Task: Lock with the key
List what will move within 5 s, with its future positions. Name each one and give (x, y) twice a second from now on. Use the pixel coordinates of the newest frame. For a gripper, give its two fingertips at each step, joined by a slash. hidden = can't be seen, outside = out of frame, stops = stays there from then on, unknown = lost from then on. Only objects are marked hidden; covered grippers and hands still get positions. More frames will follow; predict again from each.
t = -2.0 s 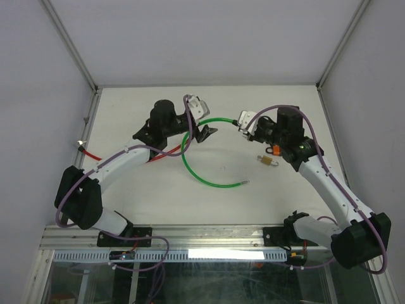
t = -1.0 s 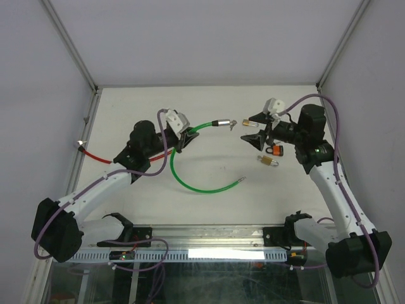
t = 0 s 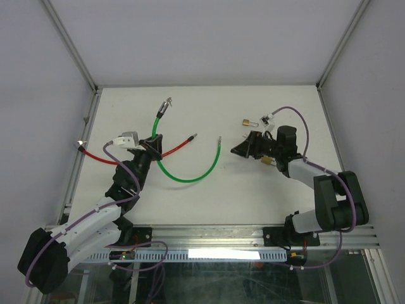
green cable lock: (186, 146) (190, 154) (190, 157) (189, 158) (191, 160) (195, 161) (202, 160) (210, 159) stops
small silver keys of the green lock: (170, 101) (171, 109) (168, 111) (165, 114) (171, 118) (180, 120) (202, 122) (230, 125) stops
robot's left gripper: (158, 134)/(160, 134) (163, 141)/(165, 141) (162, 145)/(163, 145) (160, 148)/(161, 148) (166, 151)/(167, 151) (170, 151)/(172, 150) (184, 145)/(186, 146) (202, 146)/(203, 147) stops
robot's right gripper: (231, 150)/(240, 150) (225, 153)/(235, 155) (225, 157)/(233, 159) (222, 158)/(228, 160) (220, 159)/(225, 160) (224, 158)/(224, 158) (227, 144)/(228, 144) (227, 148)/(228, 148) stops

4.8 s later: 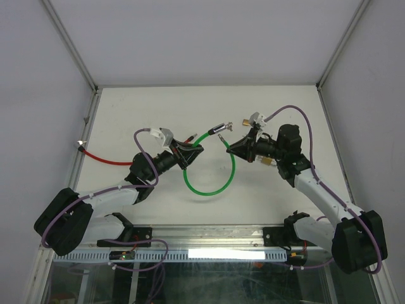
small silver keys of the green lock: (230, 126) (230, 127) (230, 127) (230, 128) (233, 133) (236, 139) (239, 141) (239, 145) (240, 146) stops
robot's left gripper: (202, 146)/(203, 147) (201, 148)/(203, 149) (202, 150)/(203, 151) (202, 151)/(204, 153) (201, 150)/(202, 152) (203, 156)/(204, 158) (206, 155)/(207, 157) stops
robot's right gripper: (227, 148)/(227, 148) (227, 149)/(227, 148) (227, 149)/(227, 149) (227, 150)/(227, 150) (227, 151)/(227, 151) (227, 156)/(227, 156) (229, 153)/(229, 152) (230, 156)/(231, 155) (234, 162)/(235, 155) (245, 163)/(246, 153) (252, 152)/(255, 140)

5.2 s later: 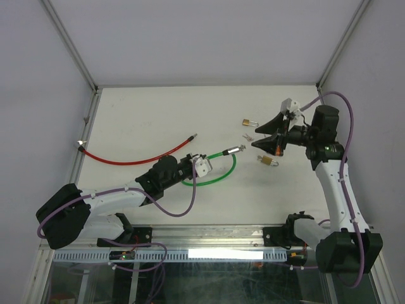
small silver keys of the green lock: (243, 148) (245, 149) (246, 151) (246, 151) (246, 151) (246, 151) (247, 155) (247, 156) stops
robot's left gripper: (207, 157)/(208, 160) (209, 158)/(210, 160) (210, 158)/(211, 161) (210, 158)/(211, 161) (210, 159)/(211, 161) (210, 159)/(211, 161) (210, 160)/(211, 162) (211, 162)/(212, 164) stops
robot's right gripper: (252, 143)/(255, 130) (250, 137)/(253, 132) (250, 141)/(251, 140) (248, 146)/(249, 144) (247, 148)/(248, 146) (246, 149)/(247, 149) (248, 154)/(248, 154) (248, 156)/(248, 156) (249, 160)/(249, 153) (248, 159)/(248, 153) (249, 157)/(249, 157)

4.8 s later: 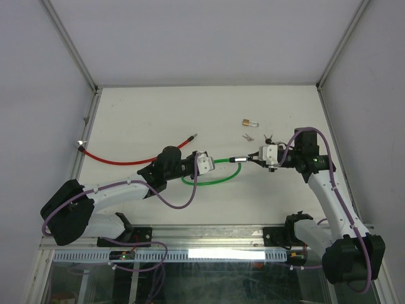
green cable lock: (213, 171) (213, 170) (209, 172) (204, 183) (209, 166) (215, 149) (220, 131) (221, 129) stops
small silver keys of the green lock: (250, 158) (248, 156) (255, 152) (259, 143) (252, 145) (246, 148) (239, 151) stops
robot's left gripper: (213, 162)/(214, 165) (212, 160)/(213, 163) (212, 160)/(213, 163) (204, 166)/(205, 168) (204, 168)/(205, 169) (206, 151)/(207, 151) (207, 127)/(208, 126) (206, 131)/(207, 130) (209, 122)/(210, 120) (201, 115)/(211, 109) (182, 118)/(202, 119)
robot's right gripper: (248, 159)/(248, 156) (249, 156)/(249, 156) (252, 155)/(252, 155) (262, 144)/(262, 144) (251, 150)/(251, 150) (241, 152)/(241, 152) (236, 146)/(240, 147) (250, 131)/(255, 132) (251, 124)/(256, 123) (254, 135)/(261, 130) (253, 136)/(260, 129)

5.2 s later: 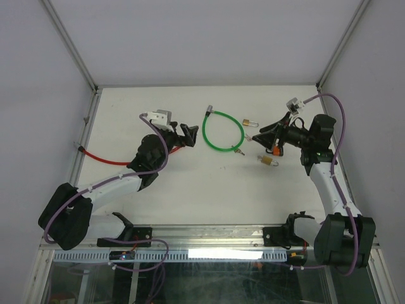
red cable lock: (137, 151) (137, 151) (137, 151) (137, 151) (137, 151) (137, 151) (136, 151) (139, 153) (160, 160) (173, 163) (184, 166)
robot's left gripper: (176, 122)/(197, 126) (176, 135)/(191, 140) (175, 146)/(183, 150) (178, 147)/(180, 148) (196, 148)/(196, 148) (177, 138)/(186, 143) (178, 148)/(184, 151) (186, 150)/(186, 150) (210, 154)/(211, 155) (229, 155)/(230, 155) (234, 156)/(235, 156)
robot's right gripper: (253, 136)/(260, 130) (254, 136)/(260, 129) (255, 136)/(261, 129) (255, 135)/(262, 128) (255, 135)/(262, 128) (255, 136)/(262, 129) (255, 136)/(261, 129) (254, 137)/(259, 131) (247, 145)/(251, 140) (235, 149)/(240, 147) (232, 149)/(236, 148)

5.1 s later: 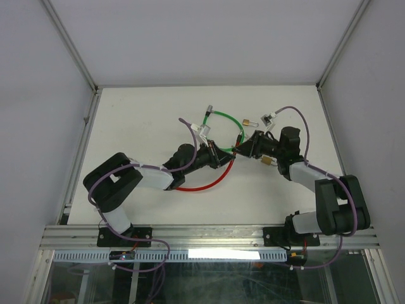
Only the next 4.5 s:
red cable lock: (185, 166) (192, 161) (199, 156) (200, 156) (201, 156) (202, 156) (203, 156) (206, 159) (210, 162) (216, 165)
robot's left gripper: (234, 156)/(235, 156) (230, 156)/(233, 157) (182, 162)/(192, 159) (156, 176)/(169, 161) (154, 174)/(166, 159) (158, 172)/(164, 166) (163, 169)/(165, 166) (165, 170)/(166, 170) (180, 165)/(180, 164) (198, 156)/(199, 157)
robot's right gripper: (232, 149)/(235, 148) (235, 145)/(236, 145) (243, 137)/(243, 137) (244, 137)/(245, 137) (245, 137)/(245, 137) (245, 137)/(245, 137) (245, 137)/(246, 137) (245, 137)/(246, 137) (243, 140)/(243, 140) (230, 156)/(230, 155)

